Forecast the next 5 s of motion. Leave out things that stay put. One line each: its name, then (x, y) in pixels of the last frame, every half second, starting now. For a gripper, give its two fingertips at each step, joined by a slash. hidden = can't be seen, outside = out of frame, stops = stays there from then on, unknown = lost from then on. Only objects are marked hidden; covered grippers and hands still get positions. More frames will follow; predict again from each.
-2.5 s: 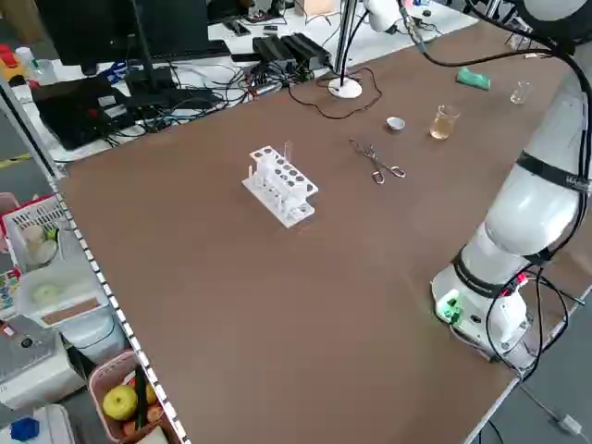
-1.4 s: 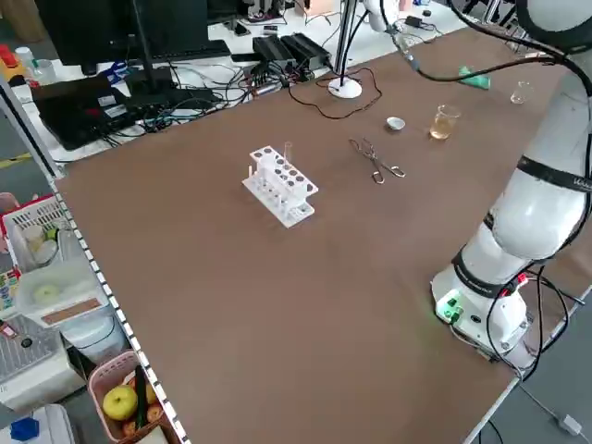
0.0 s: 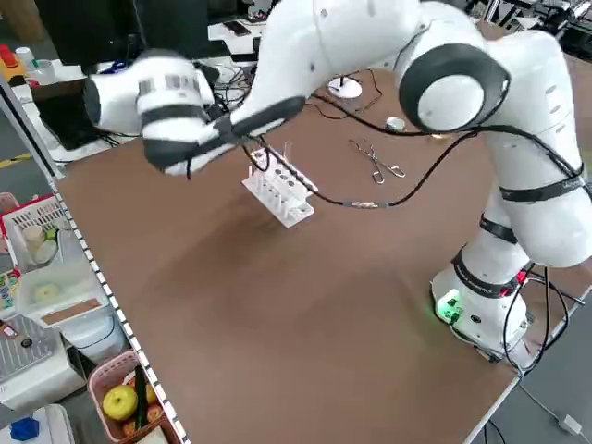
left gripper: (242, 100)/(224, 89) (260, 118)/(241, 106) (277, 136)/(258, 124) (295, 154)/(276, 142) (296, 154)/(277, 143) (296, 155)/(278, 144) (293, 154)/(281, 146) (291, 153)/(283, 148) (290, 149)/(284, 146) (289, 142)/(284, 139) (289, 134)/(283, 131)
right gripper: outside outside outside (544, 95)/(523, 83) (541, 97)/(521, 85) (538, 98)/(519, 86) (534, 98)/(515, 87) (529, 97)/(511, 88) (526, 97)/(510, 89) (522, 98)/(508, 91) (519, 101)/(506, 93)

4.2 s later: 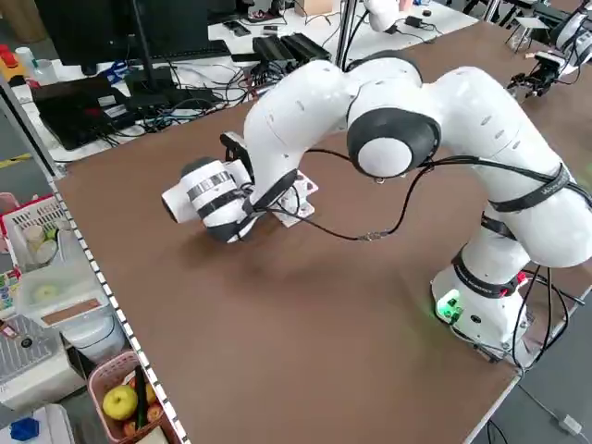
clear glass test tube: hidden hidden hidden hidden hidden hidden hidden (344, 89) (374, 95) (401, 101) (421, 105)
small clear glass beaker: (519, 93) hidden hidden hidden hidden hidden hidden hidden (470, 83) stops
left gripper: (290, 147)/(284, 143) (289, 139)/(283, 135) (288, 131)/(283, 127) (288, 123)/(282, 119) (298, 102)/(293, 98) (309, 81)/(303, 77) (319, 60)/(314, 56) (351, 70)/(345, 66) (384, 85)/(379, 81) (411, 94)/(405, 91) (432, 99)/(427, 95)
right gripper: (524, 97)/(510, 90) (521, 99)/(508, 92) (518, 101)/(505, 93) (514, 104)/(503, 95) outside outside outside (490, 91)/(481, 82) (479, 88)/(471, 80) (472, 87)/(465, 78) (470, 86)/(463, 78)

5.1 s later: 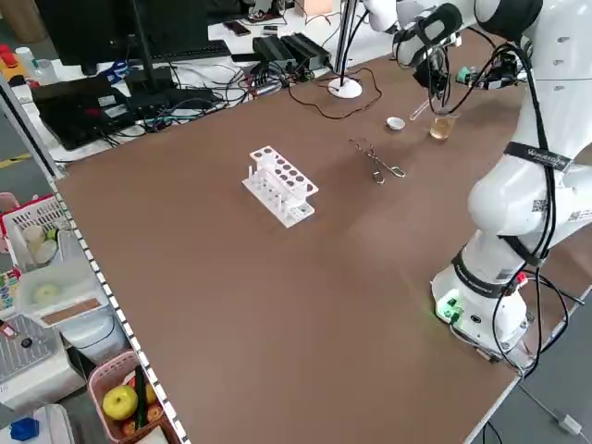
clear glass test tube: (425, 106) (427, 107) (430, 108) (431, 108) (431, 109) (431, 108) (433, 105) (436, 105) stops
small clear glass beaker: (466, 81) (466, 85) (465, 89) (465, 92) stops
right gripper: (470, 86)/(462, 78) (470, 90)/(462, 82) (470, 94)/(462, 85) (470, 96)/(462, 88) stops

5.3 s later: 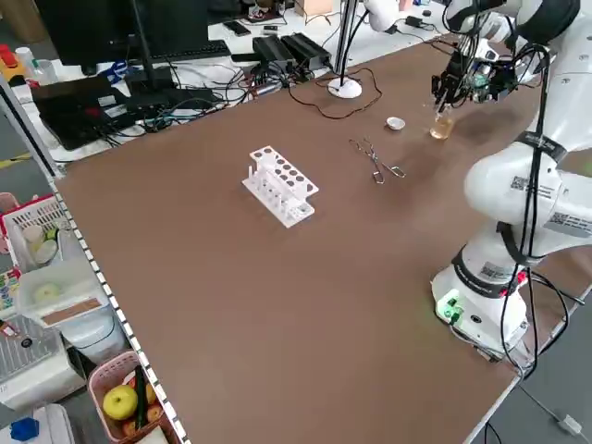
clear glass test tube: (439, 105) (432, 92) (424, 80) (386, 73) hidden hidden hidden hidden hidden hidden hidden
left gripper: (442, 107)/(438, 104) (436, 94)/(432, 90) (430, 80)/(426, 76) (400, 67)/(394, 63) (365, 69)/(359, 66) (332, 75)/(326, 71) (298, 80)/(292, 77) (292, 97)/(286, 93) (290, 110)/(285, 106) (290, 122)/(284, 118) (291, 122)/(285, 119)

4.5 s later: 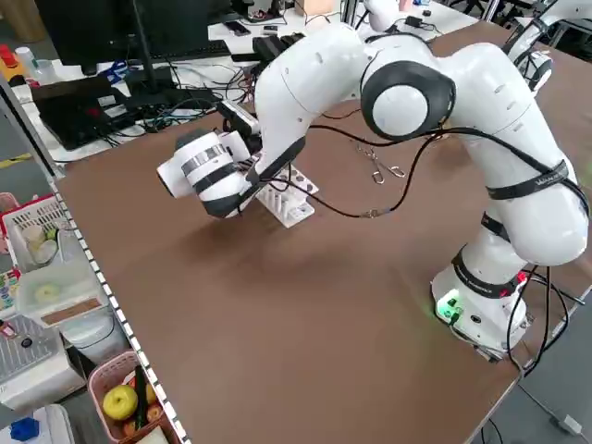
left gripper: (290, 122)/(284, 118) (291, 122)/(285, 119) (292, 123)/(286, 119) (293, 125)/(287, 121) (293, 130)/(287, 127) (292, 131)/(286, 127) (290, 130)/(285, 126) (291, 134)/(285, 130) (291, 141)/(285, 138) (291, 149)/(286, 145) (293, 153)/(284, 147)

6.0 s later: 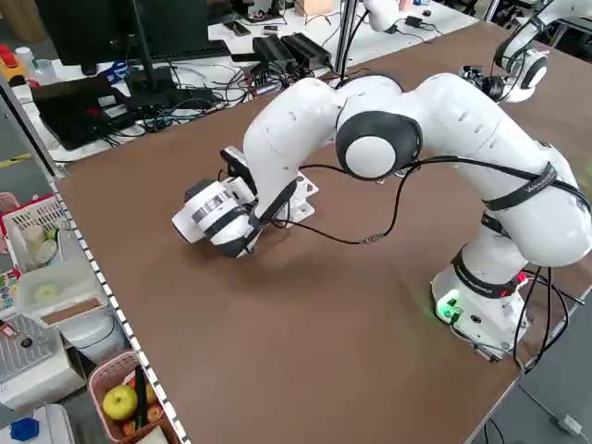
small clear glass beaker: hidden hidden hidden hidden hidden (459, 84) (467, 67) (475, 64) (487, 63) (504, 62) (518, 61)
left gripper: (298, 159)/(279, 147) (278, 138)/(260, 126) (266, 115)/(247, 104) (284, 87)/(264, 79) (302, 59)/(280, 55) (311, 37)/(287, 36) (308, 23)/(282, 25) (306, 26)/(280, 27) (306, 26)/(281, 26) (306, 20)/(283, 22) (307, 16)/(286, 19)
right gripper: (450, 105)/(447, 91) outside outside outside outside (463, 92)/(459, 78) (470, 75)/(466, 61) (476, 73)/(474, 59) (487, 71)/(485, 57) (504, 69)/(502, 56) (518, 68)/(515, 55)

